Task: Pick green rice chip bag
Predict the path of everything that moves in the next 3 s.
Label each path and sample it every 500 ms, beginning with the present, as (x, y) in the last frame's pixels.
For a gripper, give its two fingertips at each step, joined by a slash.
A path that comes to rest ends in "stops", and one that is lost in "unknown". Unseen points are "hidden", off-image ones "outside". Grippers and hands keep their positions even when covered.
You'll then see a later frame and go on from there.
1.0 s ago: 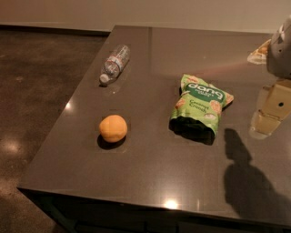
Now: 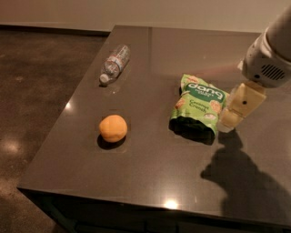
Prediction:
green rice chip bag: (200, 106) (200, 106) (200, 106) (200, 106) (201, 104) (207, 98) (217, 88)
robot gripper: (223, 129)/(239, 66) (202, 132)/(224, 77) (193, 136)/(213, 87) (189, 136)/(206, 96) (190, 129)/(202, 105) (199, 117)/(206, 105) (214, 100)/(218, 92)

